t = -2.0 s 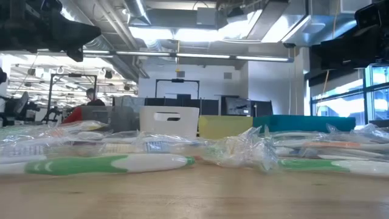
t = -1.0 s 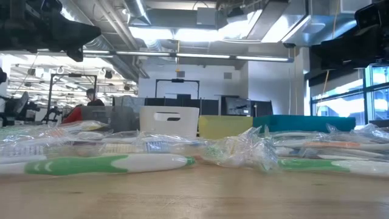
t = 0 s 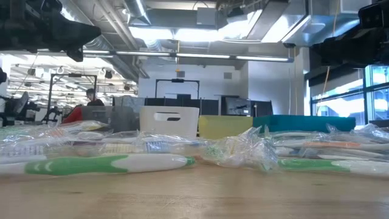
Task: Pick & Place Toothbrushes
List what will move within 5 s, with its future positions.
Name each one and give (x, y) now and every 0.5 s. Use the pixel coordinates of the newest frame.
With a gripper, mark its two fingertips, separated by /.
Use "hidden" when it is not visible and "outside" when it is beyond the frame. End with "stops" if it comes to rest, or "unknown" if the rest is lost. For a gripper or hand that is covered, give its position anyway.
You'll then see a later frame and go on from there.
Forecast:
robot's left gripper: (101, 32)/(100, 32) (102, 30)/(101, 30) (106, 38)/(105, 36) (107, 40)/(105, 35) stops
robot's right gripper: (319, 47)/(312, 48) (330, 37)/(318, 44) (327, 23)/(314, 33) (311, 8)/(301, 19) (301, 37)/(294, 50) (279, 43)/(271, 55) (243, 74)/(236, 82) (213, 117)/(208, 116) (204, 133)/(199, 130) (204, 149)/(197, 145) (199, 151)/(195, 148)

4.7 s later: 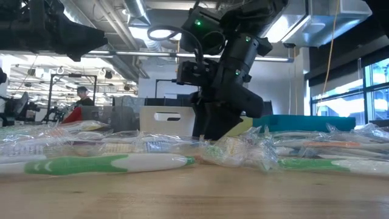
wrapped green toothbrush: (199, 144) (199, 144) (196, 123) (212, 74) (257, 48) (289, 46) (300, 81) (295, 105) hidden hidden hidden
robot's left gripper: (108, 41)/(105, 35) (108, 41)/(105, 35) (108, 41)/(105, 35) (108, 42)/(105, 36) (108, 43)/(105, 37) (109, 45)/(105, 39) (109, 45)/(105, 39) (109, 45)/(105, 39) (109, 45)/(105, 39) (106, 33)/(100, 26) (123, 13)/(118, 7)
robot's right gripper: (201, 152)/(194, 147) (197, 150)/(196, 149) (190, 129)/(190, 128) (209, 72)/(209, 72) (242, 47)/(243, 47) (283, 49)/(283, 49) (290, 90)/(291, 90) (286, 112)/(286, 112) (280, 121)/(285, 121) (265, 115)/(275, 116) (254, 101)/(261, 103)

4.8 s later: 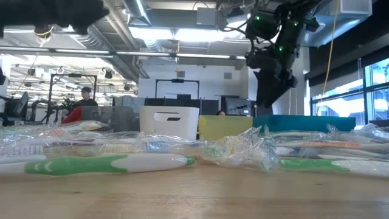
robot's left gripper: (110, 10)/(105, 3) (122, 30)/(111, 29) (115, 55)/(111, 45) (85, 39)/(81, 22) (77, 72)/(85, 64) (73, 90)/(85, 84) (66, 107)/(80, 104) (67, 113)/(83, 111) (72, 113)/(88, 110) (68, 126)/(83, 125) (69, 127)/(85, 125)
robot's right gripper: (257, 105)/(264, 107) (255, 100)/(260, 102) (251, 96)/(255, 99) (248, 93)/(251, 97) (244, 91)/(244, 92) stops

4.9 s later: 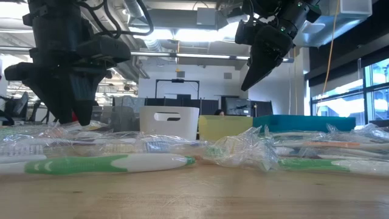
wrapped orange toothbrush: (70, 128) (70, 128) (70, 129) (71, 130) (76, 123) (96, 89) (115, 55) (124, 58) (127, 86) (128, 100) (119, 110)
robot's left gripper: (69, 127)/(84, 125) (69, 129)/(84, 128) (68, 132)/(83, 131) (74, 133)/(81, 133) (77, 132)/(78, 132) (104, 83)/(105, 82) (121, 42)/(122, 42) (140, 54)/(140, 54) (141, 87)/(141, 87) (134, 101)/(135, 101) (134, 108)/(135, 108)
robot's right gripper: (243, 88)/(242, 90) (243, 88)/(242, 90) (243, 88)/(242, 90) (243, 89)/(242, 90) (243, 89)/(242, 89) (244, 89)/(244, 90) (251, 88)/(250, 89) (247, 81)/(247, 82) stops

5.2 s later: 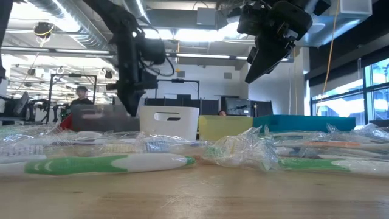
wrapped orange toothbrush: (114, 116) (116, 122) (119, 128) stops
robot's left gripper: (133, 118)/(133, 118) (139, 123)/(142, 123) (139, 118)/(147, 118) (138, 100)/(147, 99) (128, 72)/(132, 69) (106, 57)/(102, 50) (96, 98)/(87, 94) (101, 109)/(91, 108) (100, 125)/(87, 124) (98, 136)/(86, 138) (101, 141)/(93, 144)
robot's right gripper: (248, 81)/(247, 82) (248, 80)/(247, 82) (249, 80)/(246, 83) (250, 79)/(246, 84) (251, 79)/(247, 85) (253, 77)/(248, 82) (259, 72)/(252, 78) (269, 66)/(255, 77) (265, 61)/(250, 73) stops

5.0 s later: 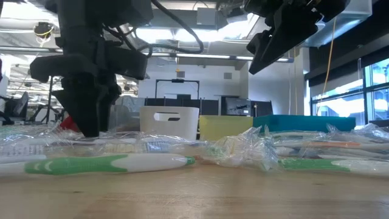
wrapped purple toothbrush: (52, 137) (52, 137) (52, 118) (88, 89) (133, 57) (164, 50) (176, 56) (182, 63) (182, 80) (175, 99) (167, 114)
robot's left gripper: (101, 141)/(93, 144) (99, 146)/(95, 147) (102, 128)/(101, 128) (126, 72)/(125, 72) (170, 37)/(170, 36) (206, 32)/(207, 31) (210, 36)/(210, 35) (210, 42)/(211, 41) (206, 67)/(207, 66) (199, 89)/(200, 88) (191, 102)/(192, 101)
robot's right gripper: (263, 63)/(251, 72) (262, 63)/(252, 72) (262, 64)/(252, 72) (269, 70)/(259, 77) (297, 82)/(284, 90) (301, 82)/(289, 89) (292, 84)/(284, 89) (273, 88)/(269, 89) (269, 87)/(267, 87) (266, 85)/(265, 86) (264, 83)/(262, 84)

